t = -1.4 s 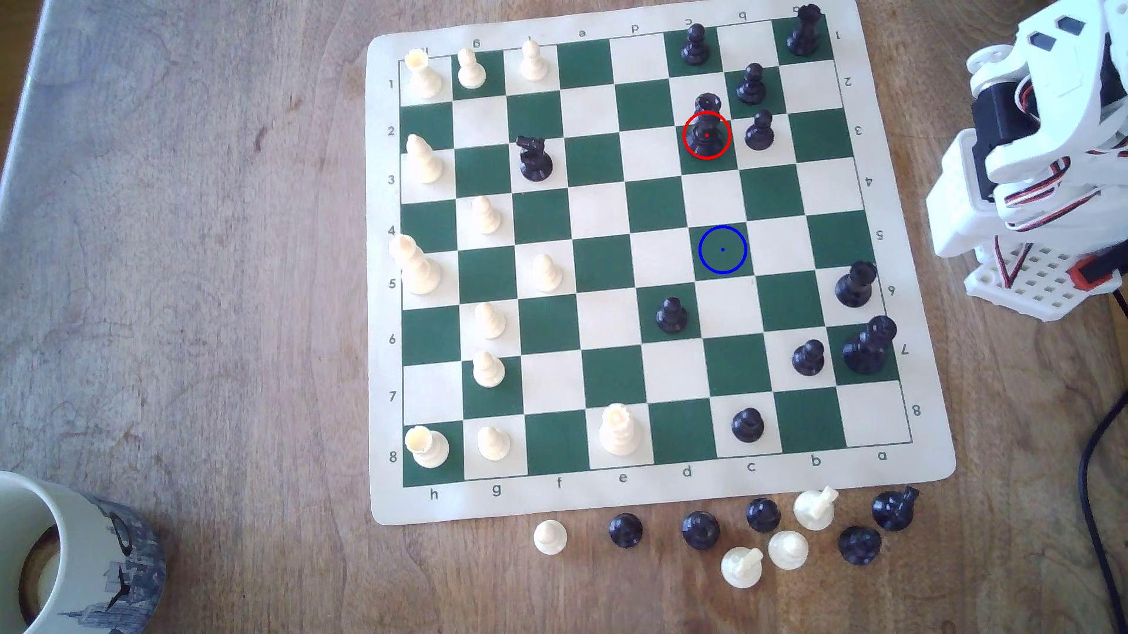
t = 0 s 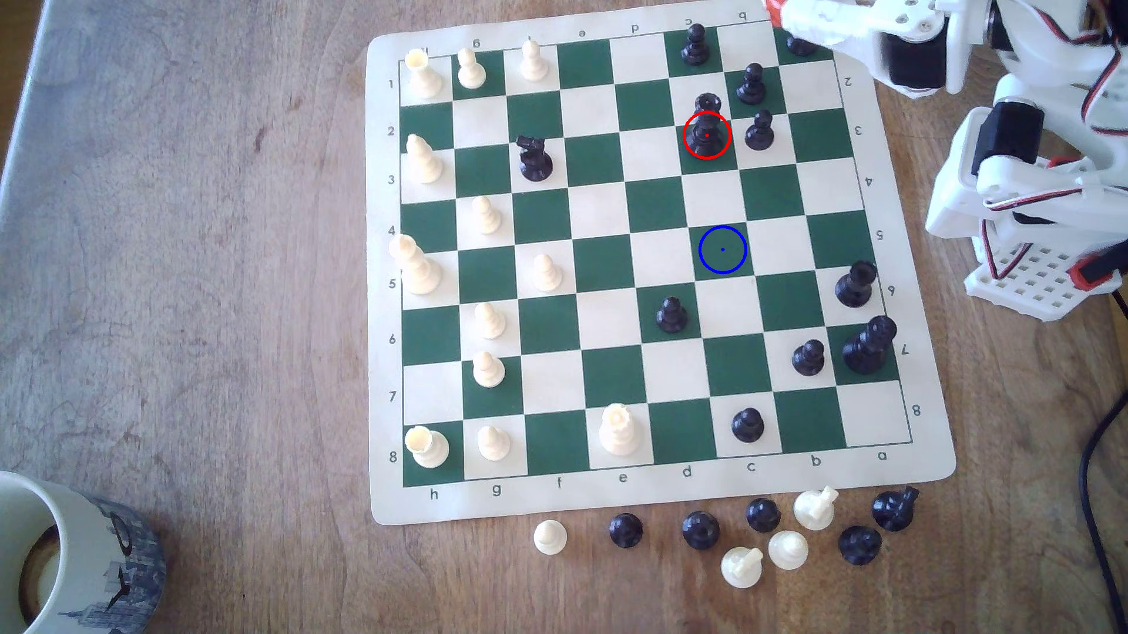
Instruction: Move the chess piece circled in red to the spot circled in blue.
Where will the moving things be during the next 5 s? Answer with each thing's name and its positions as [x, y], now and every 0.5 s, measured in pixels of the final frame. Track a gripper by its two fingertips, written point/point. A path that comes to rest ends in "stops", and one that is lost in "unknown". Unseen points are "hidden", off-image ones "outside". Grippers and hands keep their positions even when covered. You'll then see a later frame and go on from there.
black queen chess piece: [707, 127] [707, 127] [707, 127] [706, 127] [705, 127] [705, 127] [705, 127] [707, 109] [716, 171] [723, 233] [724, 243]
gripper: [751, 3]/[751, 4] [737, 46]/[728, 69] [722, 68]/[711, 95] [727, 101]/[717, 126] [706, 102]/[697, 123] [699, 92]/[690, 112] [697, 103]/[692, 117] [704, 86]/[700, 99] [723, 165]/[723, 180] [716, 217]/[717, 232] [710, 224]/[711, 239]

